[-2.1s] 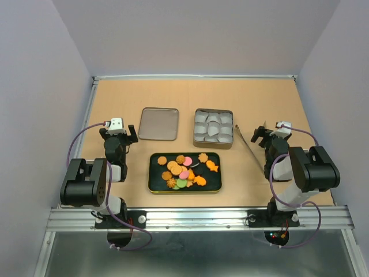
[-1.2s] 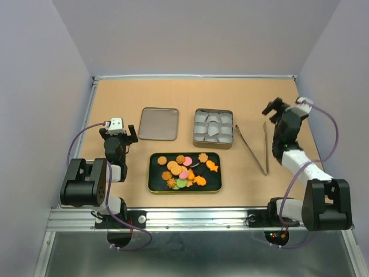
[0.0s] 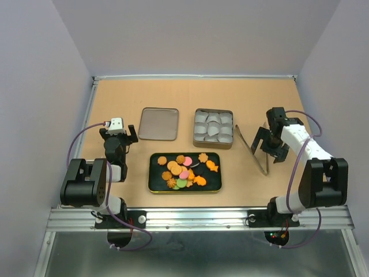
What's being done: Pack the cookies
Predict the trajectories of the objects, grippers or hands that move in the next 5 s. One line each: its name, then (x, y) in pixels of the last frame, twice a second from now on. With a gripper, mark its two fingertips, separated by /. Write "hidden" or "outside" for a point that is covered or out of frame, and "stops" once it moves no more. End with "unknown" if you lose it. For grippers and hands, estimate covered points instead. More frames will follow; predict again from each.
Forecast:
metal tongs: (258, 148) (258, 148) (257, 147) (260, 143) (259, 141) (259, 140) (260, 139) (236, 129) (199, 118) (191, 143) (183, 163)
robot's left gripper: (113, 128)/(131, 126) (101, 113)/(120, 107) (108, 114)/(125, 107) (127, 116)/(143, 111) (138, 123)/(149, 118) (139, 125)/(151, 120) (139, 126)/(151, 121) (138, 116)/(155, 111) (137, 118)/(153, 111) (122, 120)/(140, 113) (119, 122)/(137, 115)
robot's right gripper: (255, 154)/(274, 162) (252, 152)/(269, 160) (248, 155)/(265, 162) (254, 157)/(260, 159) (252, 153)/(266, 159) (251, 150)/(265, 156) (253, 147)/(258, 149) (250, 122)/(253, 123) (199, 133)/(202, 132) (191, 158)/(196, 157) (184, 167)/(189, 165)

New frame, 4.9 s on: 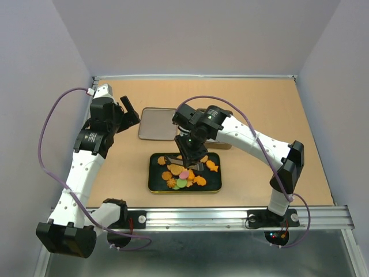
metal tongs: (184, 163) (179, 162) (175, 160) (175, 159) (175, 160) (176, 162) (177, 138) (202, 120) (209, 114) stops
orange scalloped cookie: (162, 160) (162, 160) (160, 160) (160, 160) (161, 160) (162, 160) (163, 131) (193, 115) (203, 110) (202, 118) (202, 119)
robot's right gripper: (185, 167)/(190, 165) (180, 166)/(188, 163) (176, 163)/(186, 161) (176, 163)/(185, 161) (176, 166)/(184, 164) (177, 166)/(182, 165) (180, 140)/(184, 140) (209, 117)/(214, 117) (210, 117)/(214, 117) (207, 117)/(215, 117) (211, 116)/(219, 116)

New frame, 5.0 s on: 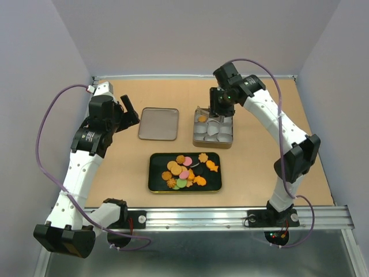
metal tongs: (210, 114) (198, 151) (196, 158) (193, 162) (188, 167) (184, 167) (181, 168) (175, 168) (174, 172) (170, 158) (195, 125)
orange swirl cookie: (180, 159) (180, 159) (180, 159) (180, 159) (177, 156) (172, 155) (169, 155) (165, 155) (162, 154) (159, 142) (188, 106)
round pink cookie: (187, 161) (187, 161) (187, 161) (187, 161) hidden hidden hidden hidden (183, 155) stops
robot's left gripper: (119, 121)/(137, 114) (119, 121)/(137, 114) (119, 123)/(137, 116) (118, 125)/(136, 119) (119, 128)/(137, 122) (119, 129)/(137, 122) (118, 132)/(136, 126) (118, 133)/(136, 127) (118, 134)/(136, 128) (121, 134)/(139, 128) (122, 129)/(141, 124)
robot's right gripper: (211, 116)/(219, 116) (196, 154)/(204, 151) (196, 160)/(204, 158) (192, 164)/(200, 161) (188, 169)/(195, 167) (182, 170)/(189, 168) (181, 174)/(188, 171) (174, 174)/(181, 171) (177, 179)/(183, 176) (169, 164)/(175, 162) (197, 129)/(203, 128)

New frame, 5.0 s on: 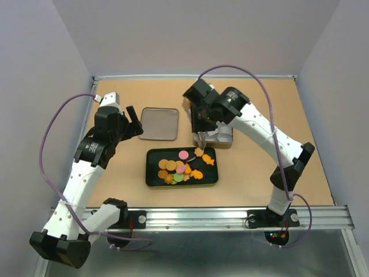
metal tongs: (194, 125) (207, 137) (207, 136) (206, 136) (206, 135) (202, 128) (184, 158) (181, 164) (178, 167) (179, 170) (175, 160)
orange swirl cookie: (187, 104) (201, 122) (201, 122) (201, 127) (201, 132) (202, 133) hidden hidden hidden hidden hidden
round golden biscuit: (171, 165) (171, 165) (171, 165) (171, 165) (171, 165) (171, 165) (171, 165) (171, 165) (171, 165) (170, 165) (165, 158)
robot's left gripper: (122, 129)/(141, 124) (124, 127)/(142, 122) (124, 127)/(142, 122) (125, 127)/(144, 122) (125, 124)/(144, 119) (126, 123)/(145, 118) (127, 125)/(145, 120) (126, 130)/(144, 124) (126, 133)/(143, 127) stops
robot's right gripper: (194, 131)/(200, 130) (208, 144)/(214, 143) (208, 141)/(214, 141) (205, 140)/(213, 140) (205, 138)/(214, 137) (201, 130)/(210, 130) (185, 162)/(195, 160) (182, 168)/(191, 165) (178, 170)/(187, 167) (179, 173)/(187, 169) (176, 162)/(183, 159)

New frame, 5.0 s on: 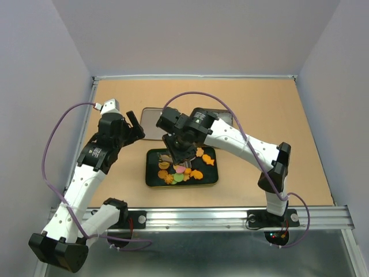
metal tongs: (175, 160) (193, 140) (212, 119) (220, 111) (219, 113) (219, 114) (217, 112) (198, 135) (198, 147) (203, 159) (202, 161)
round golden biscuit: (165, 158) (185, 137) (205, 116) (214, 108) (213, 111) (212, 114) (214, 117) hidden hidden hidden hidden
robot's left gripper: (124, 135)/(142, 128) (123, 127)/(141, 121) (124, 124)/(142, 118) (124, 123)/(142, 117) (124, 123)/(142, 117) (124, 122)/(142, 116) (124, 123)/(142, 116) (125, 124)/(143, 118) (127, 127)/(145, 121) (126, 131)/(144, 125) (126, 131)/(144, 125)
robot's right gripper: (176, 162)/(183, 159) (201, 121)/(208, 120) (219, 112)/(225, 111) (221, 114)/(228, 114) (220, 116)/(226, 115) (217, 116)/(226, 115) (217, 114)/(225, 114) (197, 134)/(205, 132) (198, 151)/(207, 149) (204, 163)/(213, 161) (202, 162)/(211, 161)

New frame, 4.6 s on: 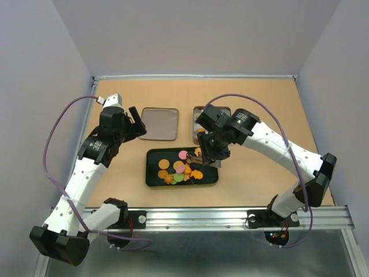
metal tongs: (204, 160) (202, 161) (200, 161) (197, 158) (201, 145) (217, 125) (229, 111) (229, 112) (228, 111) (227, 106) (224, 106)
dark sandwich cookie: (191, 157) (190, 157) (189, 157) (187, 155) (192, 143) (211, 122) (225, 109) (225, 110) (224, 110) (222, 112) (221, 114)
robot's right gripper: (204, 163)/(213, 161) (201, 162)/(209, 160) (200, 164)/(209, 162) (199, 164)/(206, 162) (194, 147)/(201, 146) (222, 114)/(229, 114) (229, 113)/(235, 113) (227, 114)/(234, 114) (227, 113)/(233, 113) (225, 108)/(233, 108) (222, 106)/(230, 106)

